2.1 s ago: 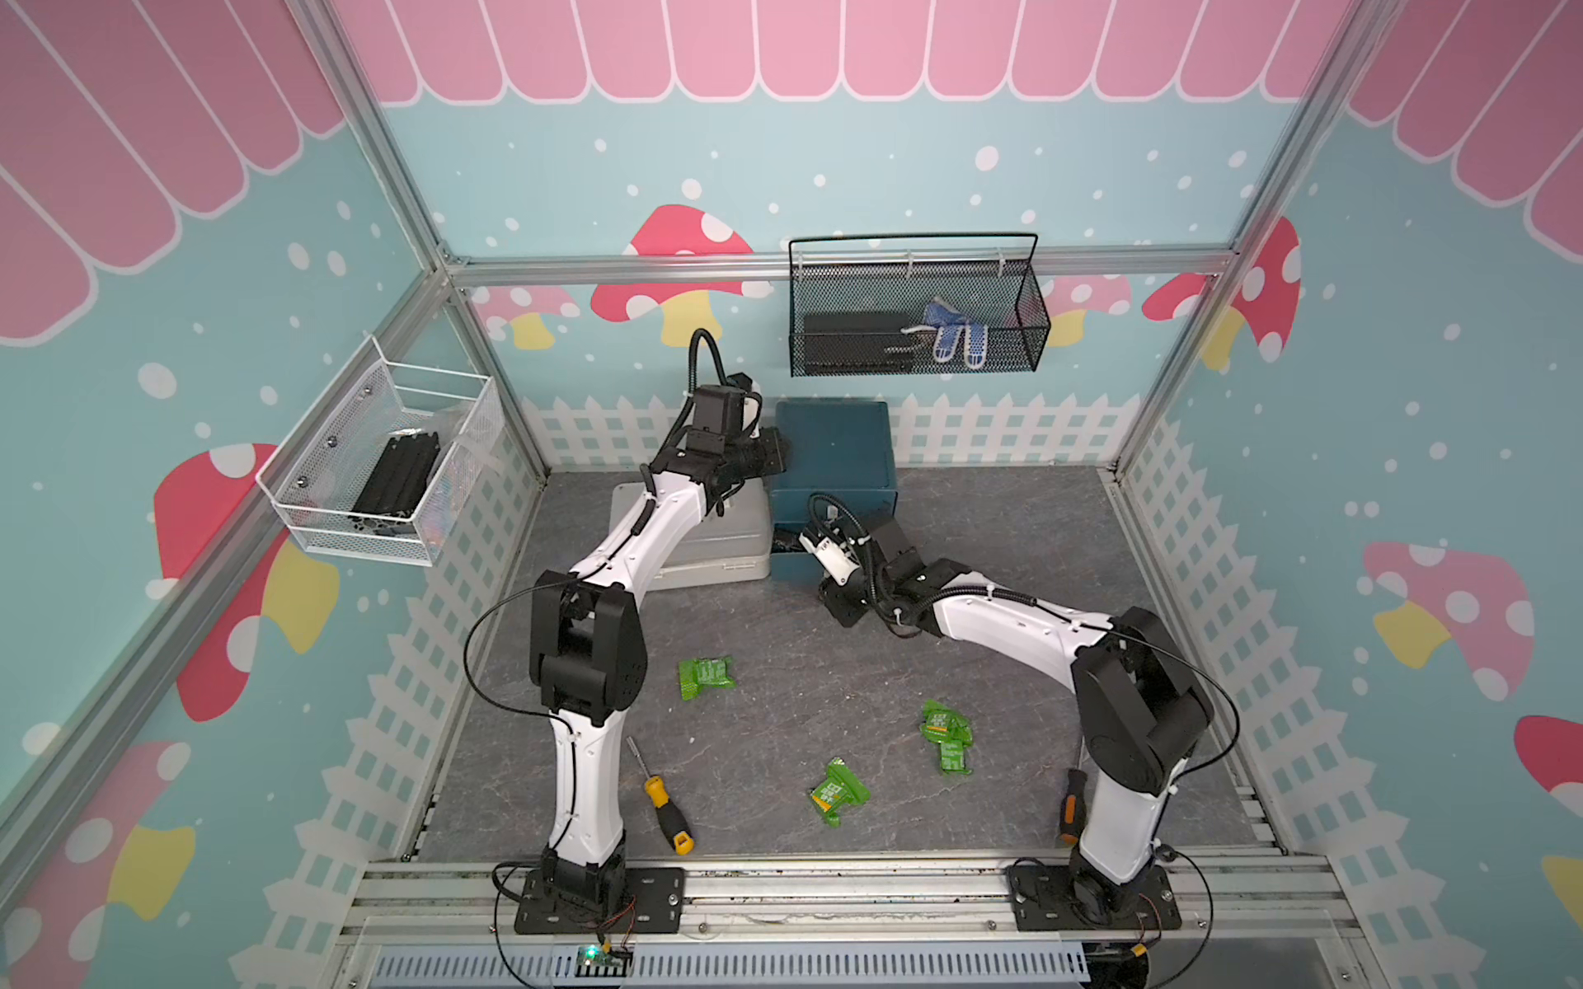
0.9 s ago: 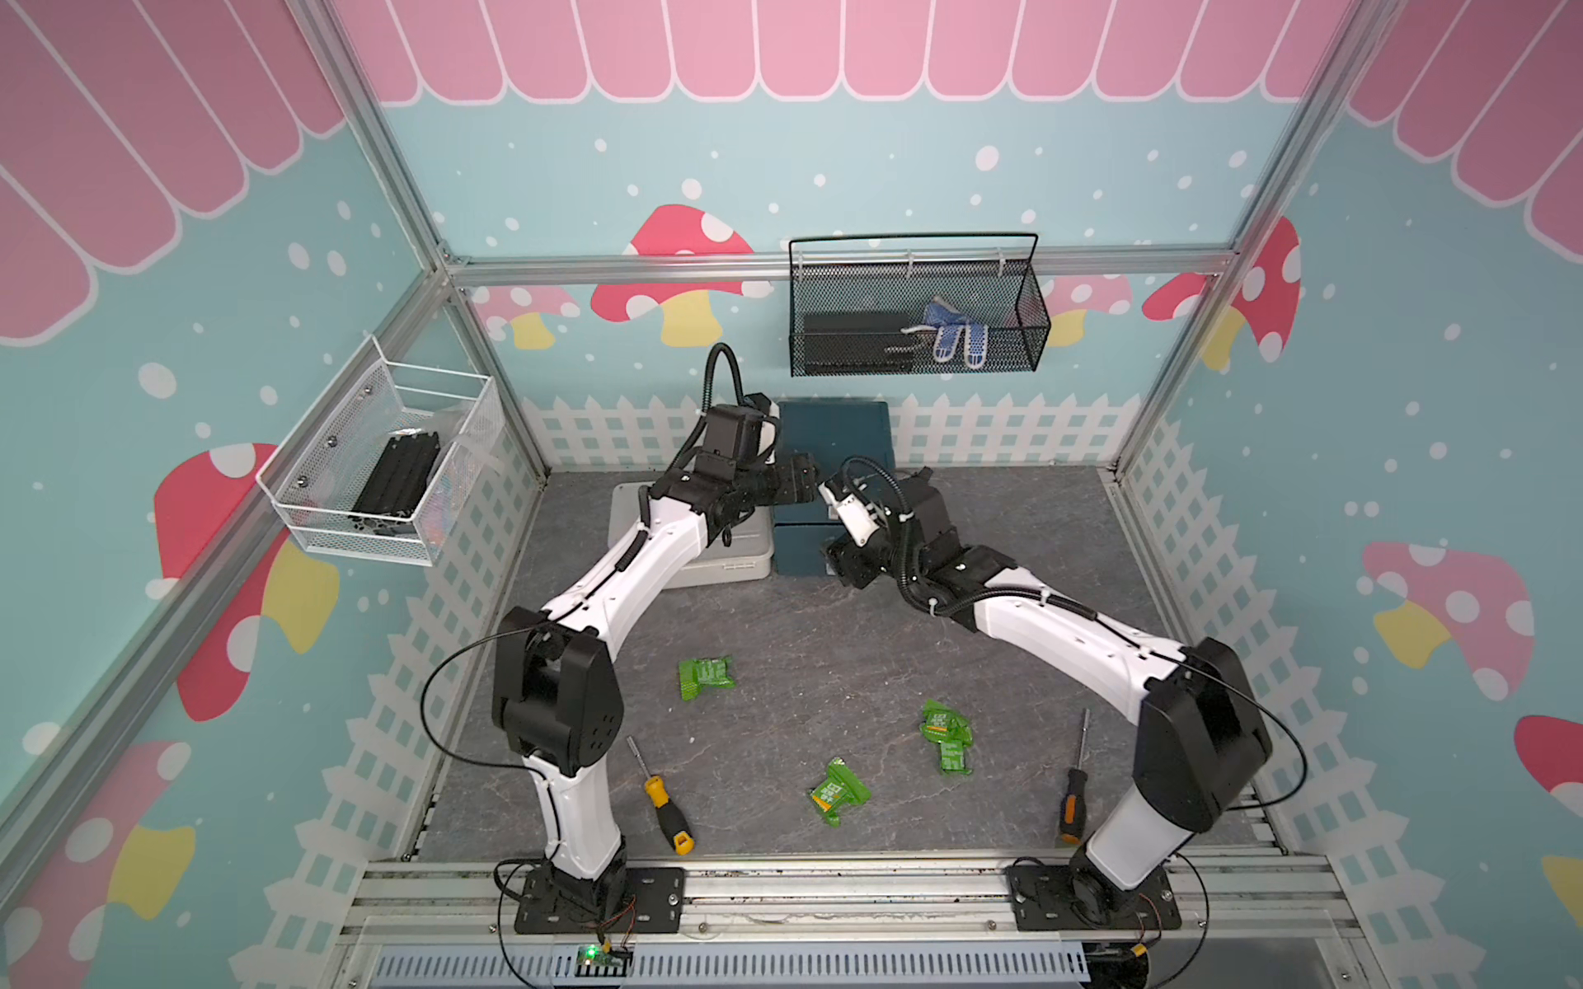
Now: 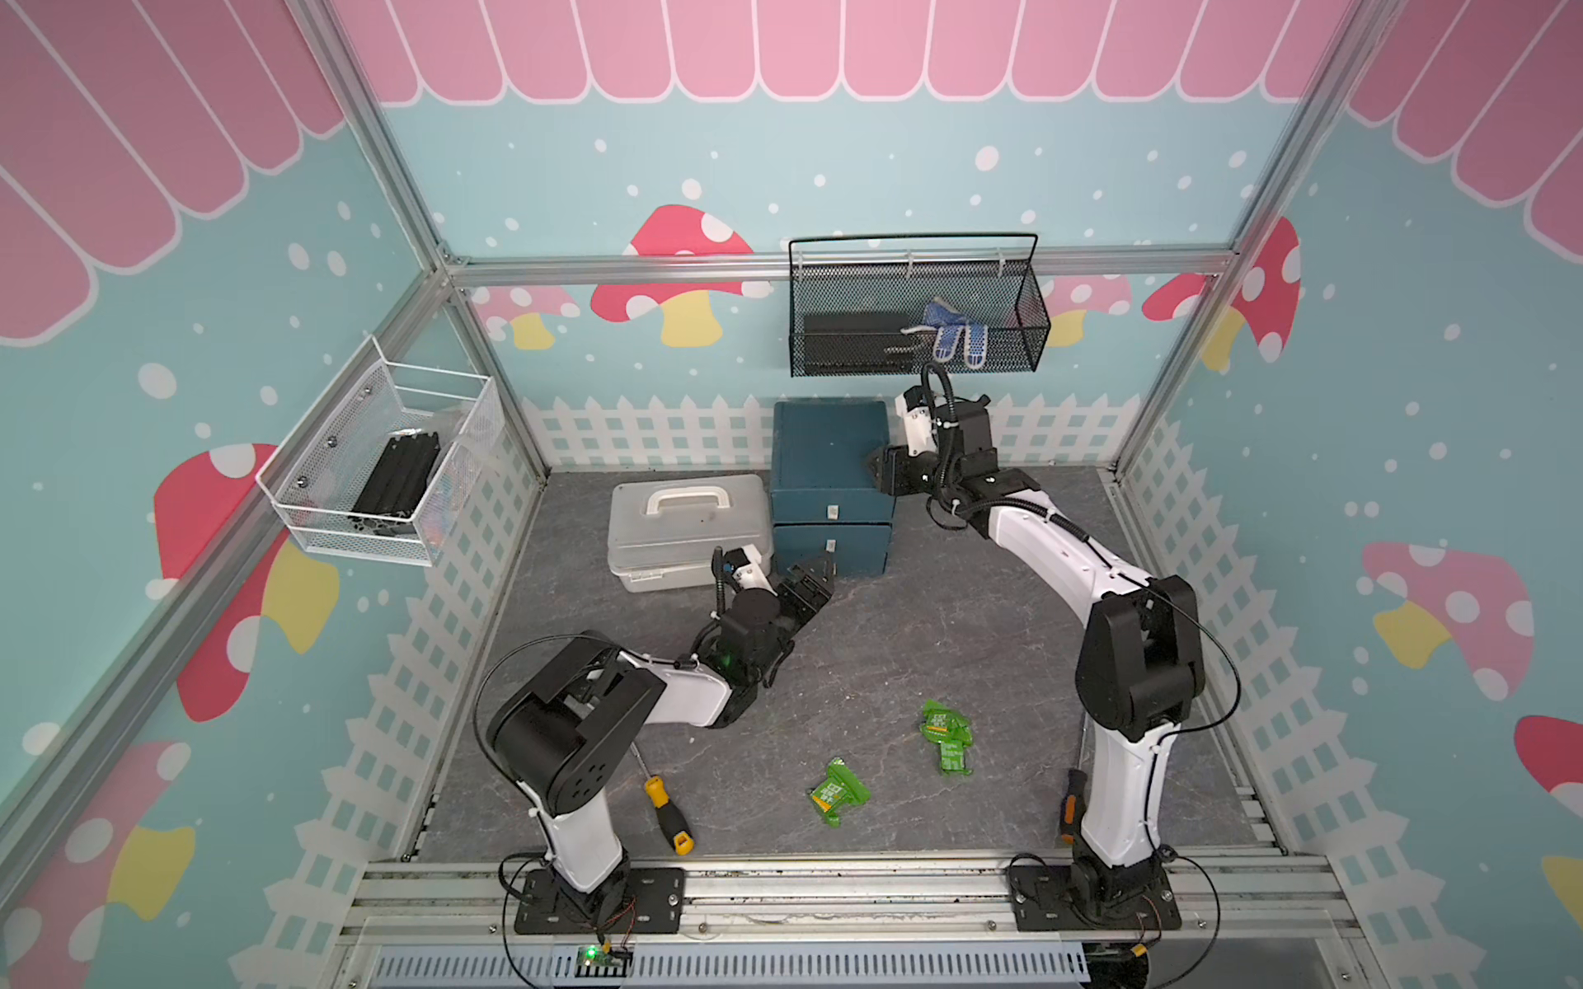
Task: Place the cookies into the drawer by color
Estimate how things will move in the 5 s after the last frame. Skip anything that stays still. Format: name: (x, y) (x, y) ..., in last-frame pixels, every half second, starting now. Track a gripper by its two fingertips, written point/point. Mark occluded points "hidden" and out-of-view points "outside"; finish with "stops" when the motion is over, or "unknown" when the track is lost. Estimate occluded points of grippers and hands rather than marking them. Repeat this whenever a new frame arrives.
teal bottom drawer: (831, 534) (831, 534) (831, 534) (831, 534) (831, 534) (828, 568) (829, 596) stops
left gripper: (821, 574)/(831, 591) (826, 576)/(835, 589) (830, 572)/(840, 584) (831, 569)/(841, 581) (825, 573)/(835, 585) (819, 609)/(829, 620) (819, 638)/(829, 648) (821, 645)/(831, 655) (821, 634)/(833, 651) (818, 632)/(830, 654) (816, 640)/(829, 665)
right gripper: (876, 457)/(881, 485) (876, 457)/(881, 485) (876, 457)/(881, 485) (876, 457)/(881, 485) (876, 457)/(881, 485) (876, 457)/(881, 485) (876, 457)/(881, 485) (875, 458)/(880, 485) (874, 459)/(879, 488) (878, 476)/(885, 506) (900, 511)/(906, 544)

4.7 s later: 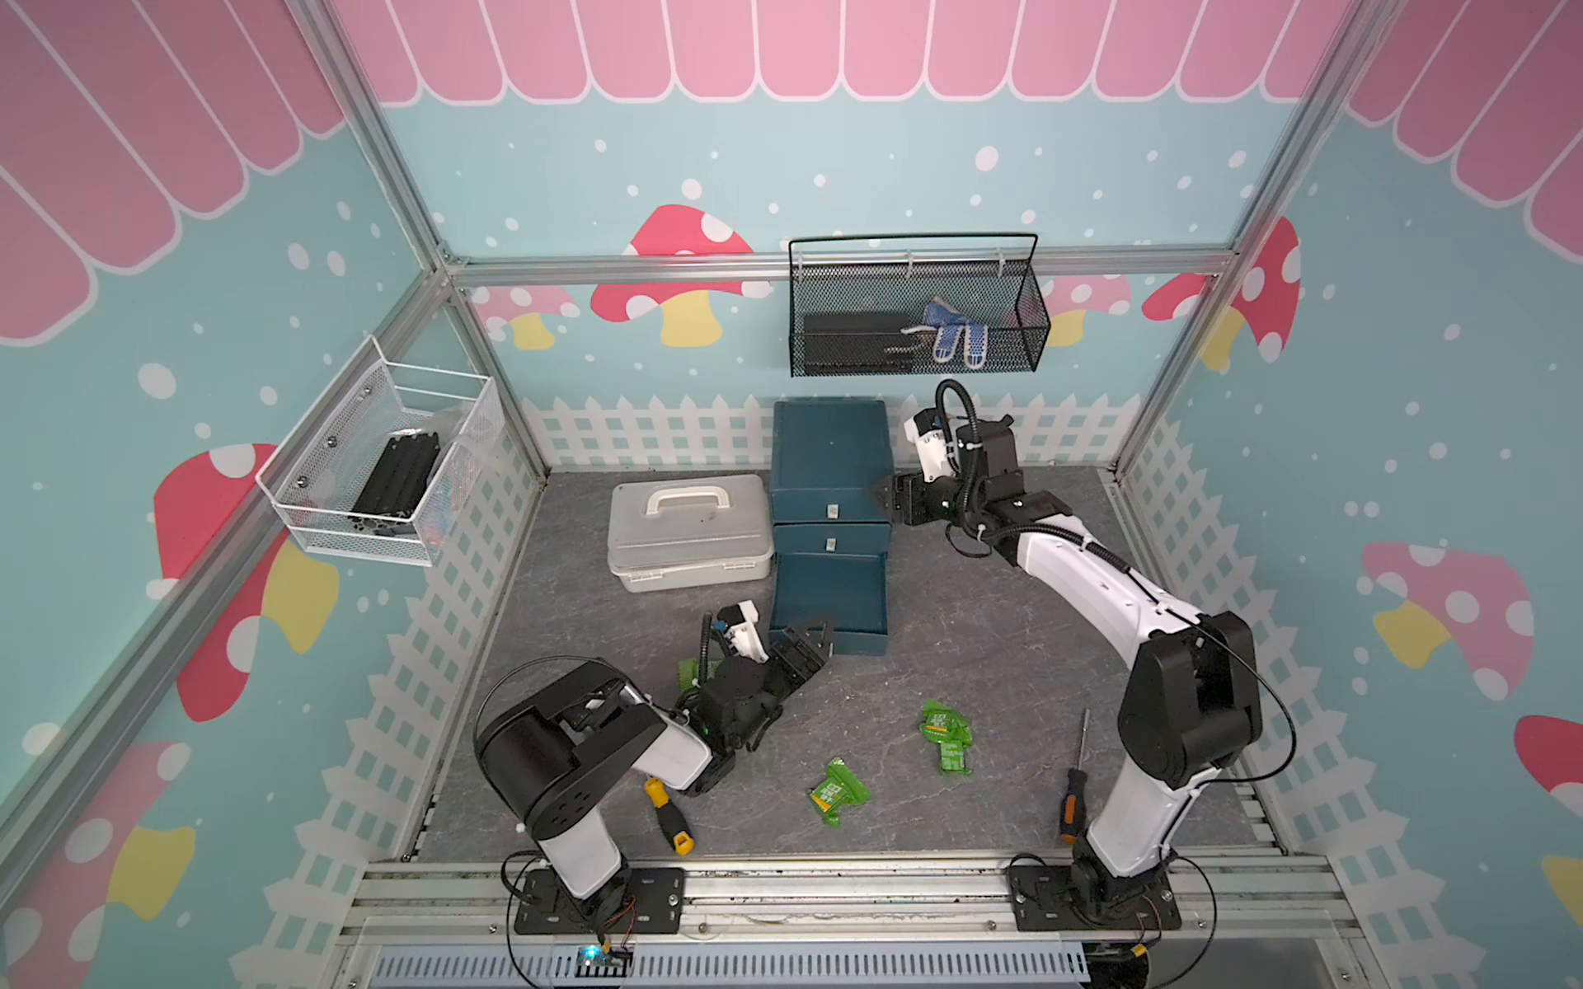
green cookie packet: (707, 675) (707, 675) hidden hidden hidden hidden hidden hidden hidden hidden (819, 561)
left gripper: (816, 633)/(829, 655) (816, 643)/(829, 670) (777, 655)/(785, 682) (749, 677)/(754, 707) (759, 663)/(769, 692) (752, 628)/(759, 660) (757, 626)/(754, 655) (755, 624)/(751, 646) (761, 615)/(756, 635) (780, 597)/(775, 620) (826, 576)/(818, 598)
right gripper: (881, 485)/(888, 514) (910, 524)/(915, 559) (881, 600)/(892, 635) (868, 623)/(883, 658) (868, 623)/(883, 658) (866, 628)/(881, 663) (863, 628)/(881, 663) (851, 640)/(870, 673) (853, 632)/(871, 666) (866, 611)/(881, 648) (879, 604)/(890, 641)

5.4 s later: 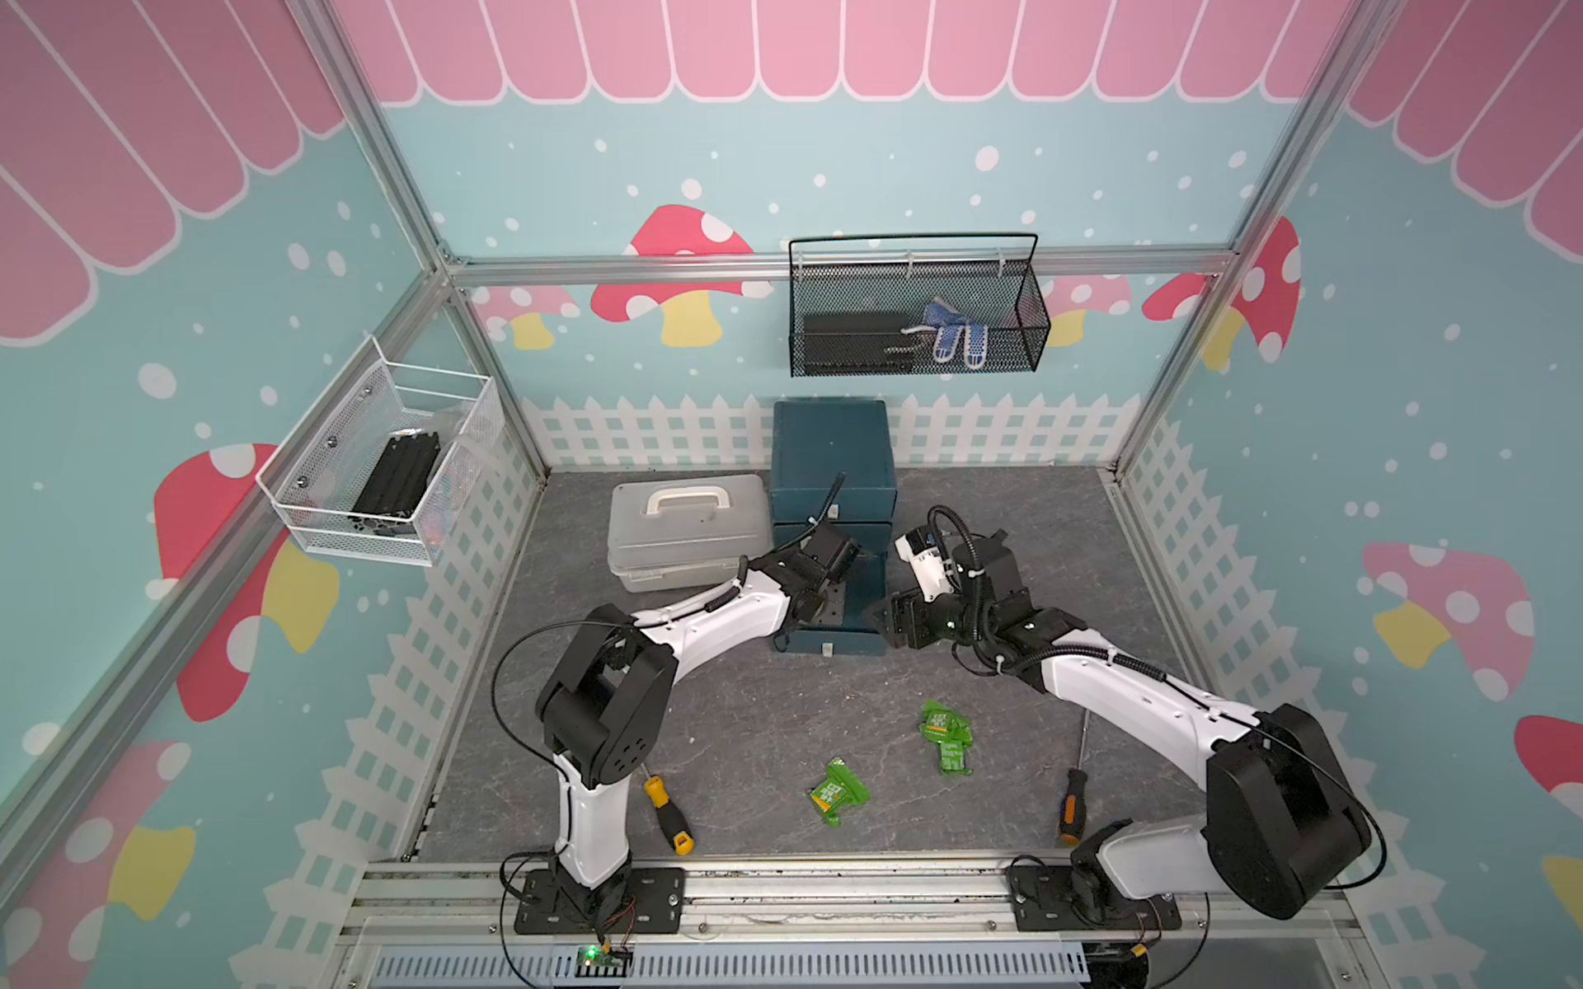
left gripper: (836, 586)/(824, 606) (834, 588)/(819, 606) (829, 591)/(814, 608) (834, 591)/(809, 611) (843, 593)/(824, 618) (814, 663)/(809, 700) (814, 668)/(806, 707) (814, 671)/(806, 711) stops
right gripper: (881, 606)/(890, 643) (878, 603)/(888, 640) (878, 603)/(888, 640) (881, 598)/(890, 635) (900, 616)/(910, 655) (913, 682)/(923, 722) (900, 705)/(913, 744) (893, 698)/(906, 737) (887, 702)/(900, 742) (881, 706)/(894, 745) (873, 701)/(888, 737)

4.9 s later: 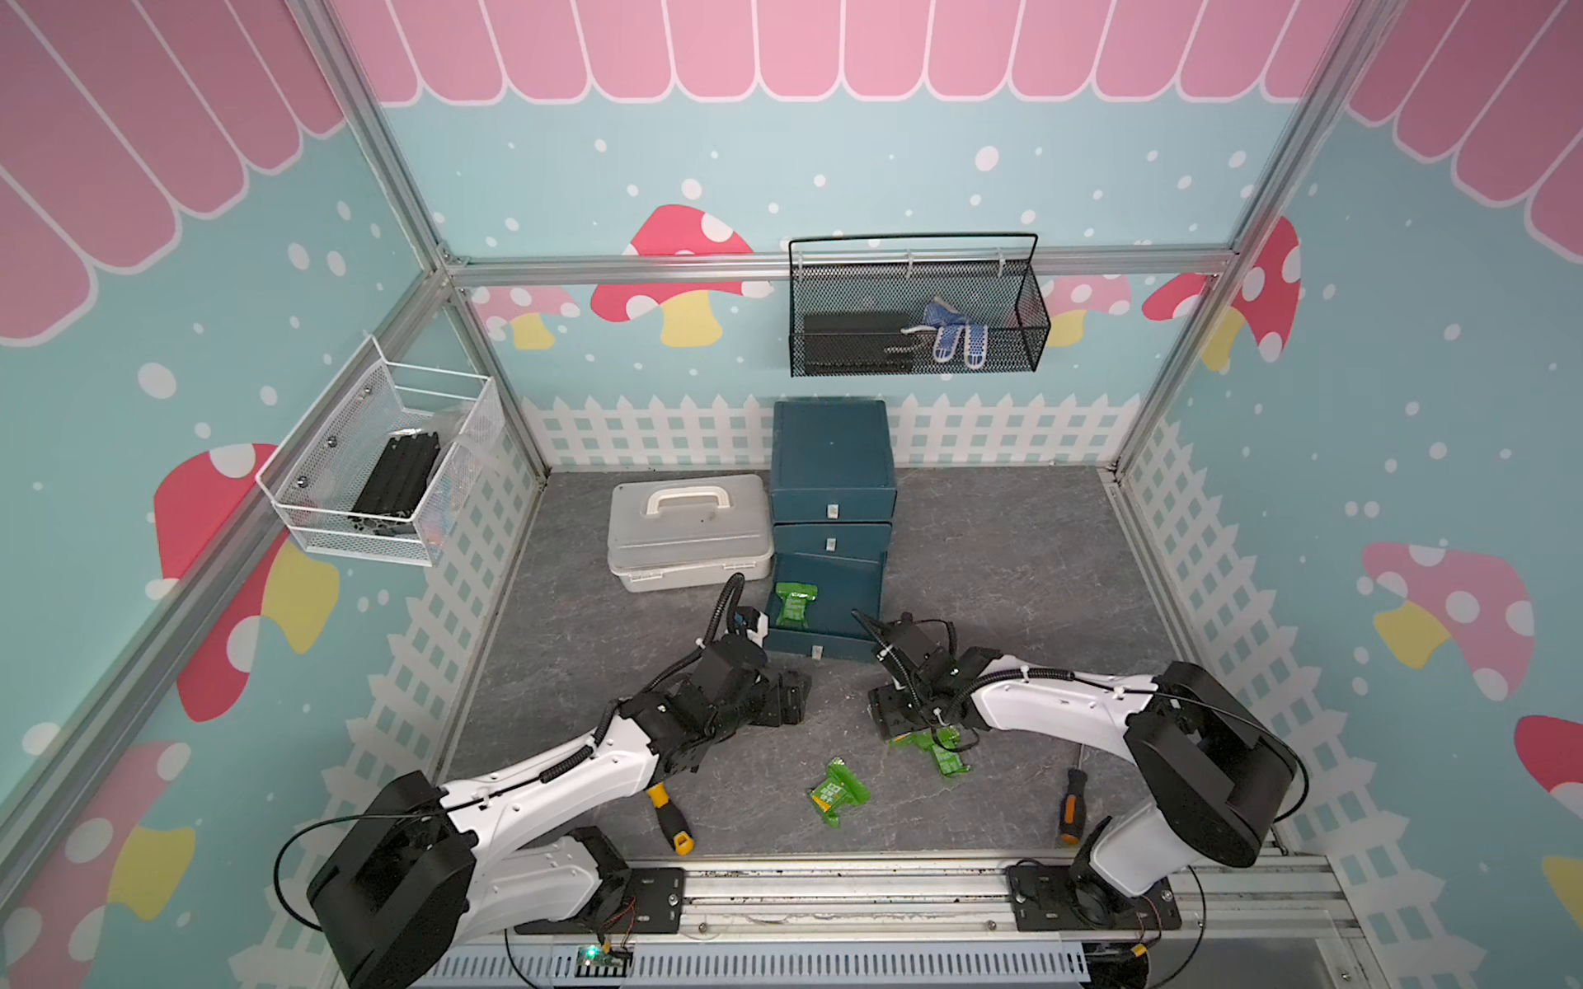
green cookie packet: (918, 734) (925, 731) (932, 728) (893, 675) (848, 614) hidden hidden hidden (863, 611) stops
left gripper: (806, 677)/(799, 719) (805, 677)/(798, 719) (804, 677)/(797, 719) (789, 667)/(783, 705) (781, 651)/(779, 684) (786, 645)/(788, 677) (792, 647)/(794, 679) (797, 646)/(799, 680) (808, 677)/(800, 717) (851, 733)/(832, 773) (863, 776)/(839, 813)
right gripper: (873, 700)/(888, 737) (873, 705)/(888, 737) (873, 710)/(888, 737) (867, 678)/(880, 704) (842, 626)/(853, 650) (836, 604)/(846, 625) (842, 605)/(854, 625) (840, 607)/(859, 627) (848, 601)/(863, 630) (888, 666)/(903, 704) (904, 702)/(927, 740)

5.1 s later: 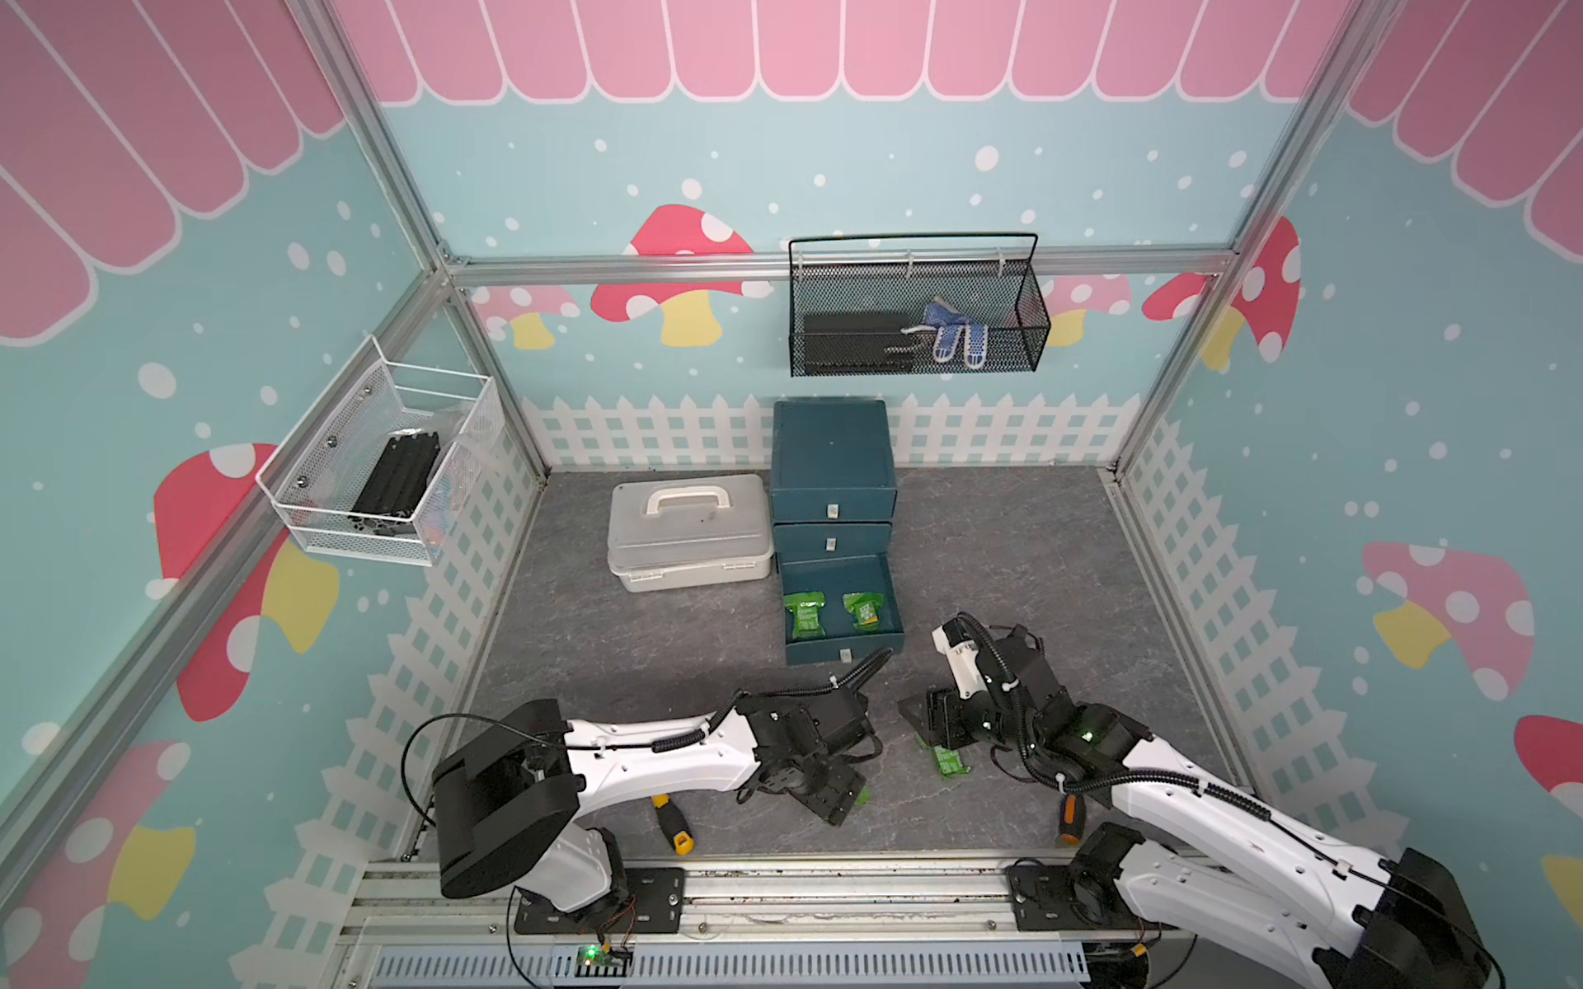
green cookie packet: (839, 791) (841, 791) (843, 791) hidden hidden hidden hidden hidden hidden (841, 601) (841, 601)
left gripper: (863, 784)/(839, 821) (858, 788)/(834, 819) (855, 791)/(834, 817) (862, 775)/(844, 800) (857, 669)/(840, 691) (871, 606)/(853, 628) (863, 601)/(846, 621) (861, 598)/(843, 618) (863, 598)/(841, 618) (868, 596)/(843, 618) (856, 621)/(839, 653)
right gripper: (905, 707)/(930, 744) (907, 707)/(931, 744) (908, 707)/(933, 744) (910, 703)/(934, 740) (914, 655)/(933, 696) (903, 606)/(913, 648) (908, 611)/(918, 653) (910, 613)/(920, 655) (910, 613)/(920, 655) (910, 613)/(920, 655) (920, 665)/(933, 707)

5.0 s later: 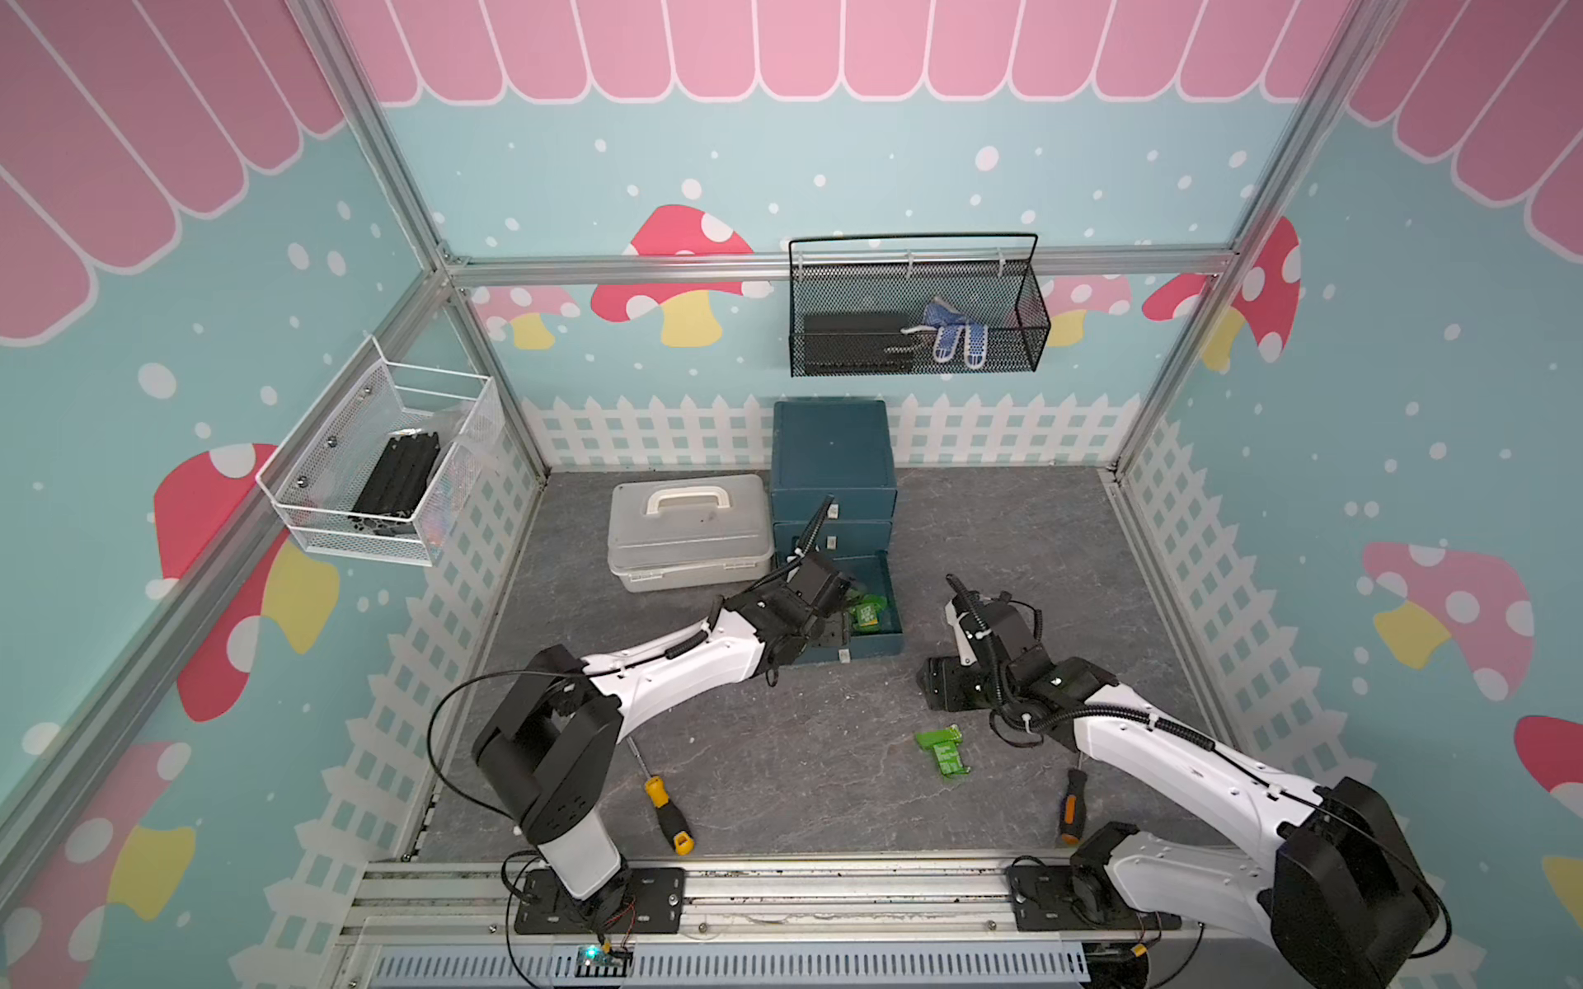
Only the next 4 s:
green cookie packet: (945, 752) (945, 752) (943, 752) (942, 752) (941, 749) (925, 706) (903, 648) hidden hidden
left gripper: (856, 621)/(839, 653) (843, 650)/(836, 687) (848, 658)/(841, 695) (853, 662)/(845, 699) (851, 659)/(844, 696) (832, 645)/(829, 682) (811, 623)/(812, 660) (805, 618)/(808, 654) (799, 613)/(803, 648)
right gripper: (920, 665)/(933, 707) (925, 719)/(937, 762) (927, 733)/(941, 774) (928, 744)/(942, 779) (929, 744)/(942, 774) (917, 708)/(931, 739) (890, 650)/(902, 679) (864, 626)/(877, 652) (839, 601)/(851, 624)

